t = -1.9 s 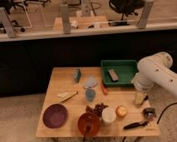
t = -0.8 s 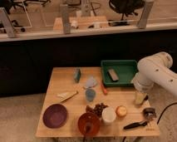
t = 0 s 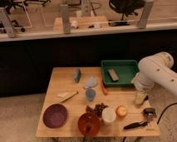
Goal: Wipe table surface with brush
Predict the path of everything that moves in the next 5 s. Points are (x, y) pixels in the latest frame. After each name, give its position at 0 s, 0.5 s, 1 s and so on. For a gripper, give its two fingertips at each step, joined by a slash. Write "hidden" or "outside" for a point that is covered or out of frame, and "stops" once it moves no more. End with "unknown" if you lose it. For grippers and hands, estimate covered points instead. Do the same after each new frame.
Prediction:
black-handled brush: (142, 121) (142, 121) (142, 121) (142, 121) (142, 121) (142, 121) (142, 121) (142, 121) (142, 121) (142, 120) (142, 117)
robot's right gripper: (137, 103)/(131, 83) (140, 111)/(135, 89) (141, 118)/(135, 96) (141, 117)/(135, 96) (141, 119)/(134, 98) (143, 124)/(133, 103) (143, 129)/(133, 108) (143, 130)/(133, 109) (144, 129)/(135, 108) (143, 127)/(135, 112) (141, 122)/(138, 118)

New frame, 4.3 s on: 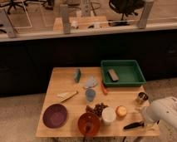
black-handled brush: (142, 121) (142, 118) (141, 115) (141, 111) (143, 105) (143, 102) (142, 101) (144, 101) (146, 101) (150, 104) (150, 106)
robot's right gripper: (145, 129)/(135, 109) (141, 124)/(136, 115) (139, 120)/(139, 119) (141, 114)/(140, 112) (143, 106)/(142, 105) (142, 105)/(142, 103) (140, 103)/(140, 101) (139, 102)/(140, 101) (141, 101)/(142, 100) (145, 103)/(146, 103) (146, 103)/(147, 103)

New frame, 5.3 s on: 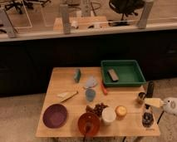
black-handled brush: (149, 106) (145, 105) (148, 104) (154, 104) (155, 105) (155, 106) (155, 108) (154, 109) (151, 109) (147, 109) (151, 113)
robot's right gripper: (146, 101)/(147, 101) (144, 98)/(144, 99) (149, 98)/(149, 99) (157, 98)/(157, 99) (159, 99)/(159, 100) (157, 101)/(157, 102) (156, 103)/(157, 104) (155, 105)/(156, 105) (153, 103)/(153, 104) (149, 104)/(149, 105) (151, 109)/(151, 109)

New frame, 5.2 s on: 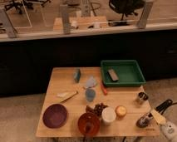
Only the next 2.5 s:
black-handled brush: (152, 114) (156, 112) (152, 110) (144, 113) (147, 117) (150, 114)
robot's right gripper: (154, 110)/(154, 110) (160, 108)/(160, 108) (155, 105)/(155, 105) (145, 107)/(146, 108) (148, 114)/(148, 114) (153, 111)/(154, 111)

